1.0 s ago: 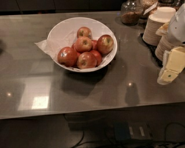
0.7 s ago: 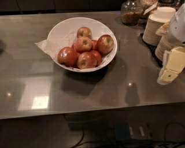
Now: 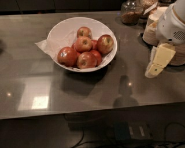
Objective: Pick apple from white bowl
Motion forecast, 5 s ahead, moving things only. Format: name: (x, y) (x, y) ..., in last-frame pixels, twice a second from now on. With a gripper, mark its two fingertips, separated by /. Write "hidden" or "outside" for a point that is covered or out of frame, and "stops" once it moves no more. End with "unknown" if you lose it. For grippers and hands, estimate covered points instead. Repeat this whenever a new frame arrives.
robot gripper: (148, 76)/(146, 29) (139, 69)/(138, 25) (135, 67)/(133, 24) (130, 65)/(130, 23) (123, 63)/(123, 22) (116, 60)/(114, 23) (110, 57)/(108, 23) (107, 54)/(105, 25) (106, 53)/(104, 28) (106, 54)/(104, 30) (105, 56)/(103, 32)

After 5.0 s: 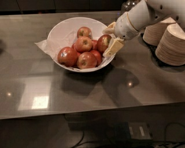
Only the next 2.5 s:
robot gripper: (105, 56)/(103, 32) (102, 55)/(101, 35) (102, 55)/(101, 37) (102, 54)/(101, 36) (102, 54)/(101, 35) (102, 53)/(102, 34)

